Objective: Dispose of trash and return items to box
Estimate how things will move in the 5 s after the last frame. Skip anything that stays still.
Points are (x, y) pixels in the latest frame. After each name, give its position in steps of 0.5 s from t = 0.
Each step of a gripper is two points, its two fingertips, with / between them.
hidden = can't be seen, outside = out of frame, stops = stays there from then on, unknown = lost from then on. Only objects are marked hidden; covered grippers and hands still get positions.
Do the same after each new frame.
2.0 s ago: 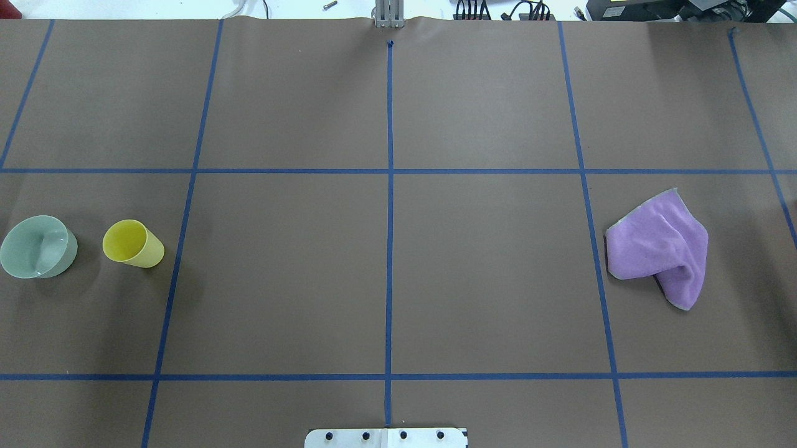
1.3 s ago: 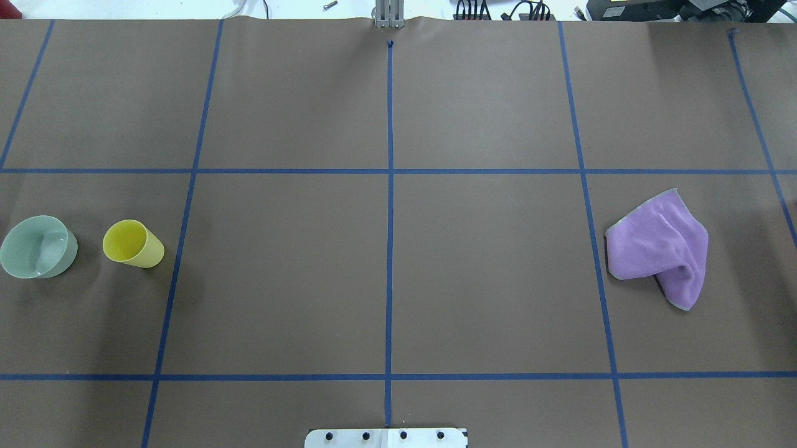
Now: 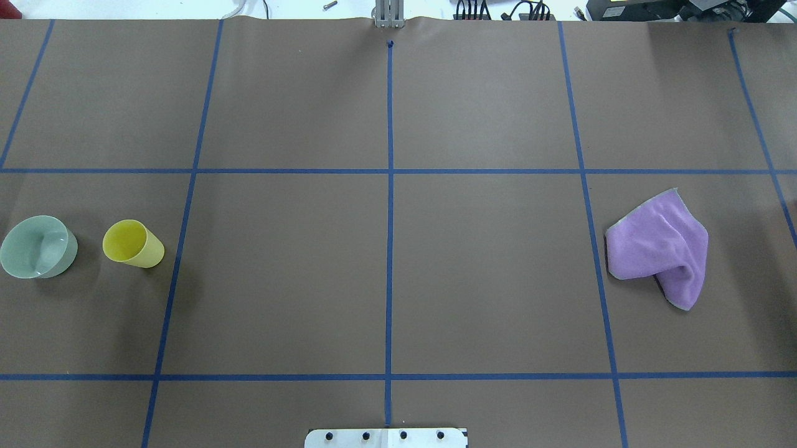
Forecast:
yellow cup: (133, 244) (133, 244) (133, 244) (133, 244) (133, 244) (131, 242) (37, 196) hidden hidden hidden hidden
left gripper: outside (35, 189)/(33, 199) (103, 217)/(100, 226) (129, 237)/(125, 246) (124, 242)/(122, 250) (118, 237)/(114, 246) outside outside outside outside outside
right gripper: outside outside outside outside outside outside (783, 193)/(787, 203) (743, 198)/(746, 208) (699, 205)/(701, 215) (691, 210)/(693, 220) (682, 215)/(685, 225)

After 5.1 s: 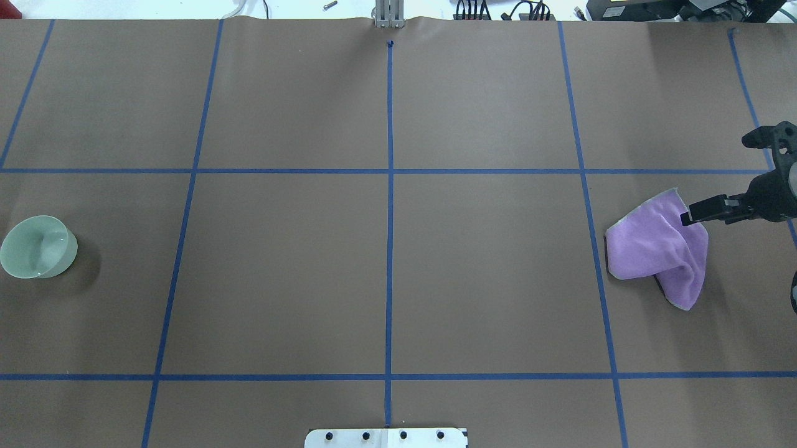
purple cloth: (663, 248) (663, 248) (663, 248) (663, 248) (663, 248) (663, 248) (663, 248) (663, 248) (661, 248) (661, 243) (746, 233)
right gripper: (681, 215)/(684, 225) (673, 218)/(676, 228) (671, 218)/(674, 228) (670, 217)/(673, 227) (669, 217)/(672, 226) (667, 217)/(671, 225) (662, 220)/(664, 229) (640, 238)/(642, 247) (650, 259)/(653, 268) (669, 251)/(673, 260) (764, 224)/(768, 234)

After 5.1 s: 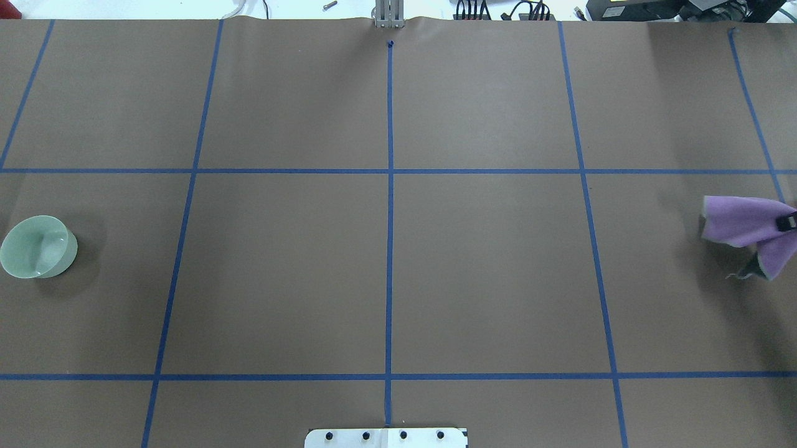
left gripper: outside outside outside outside outside outside (24, 185)/(20, 192) (26, 222)/(21, 230) (23, 234)/(18, 242) (23, 230)/(18, 238) outside

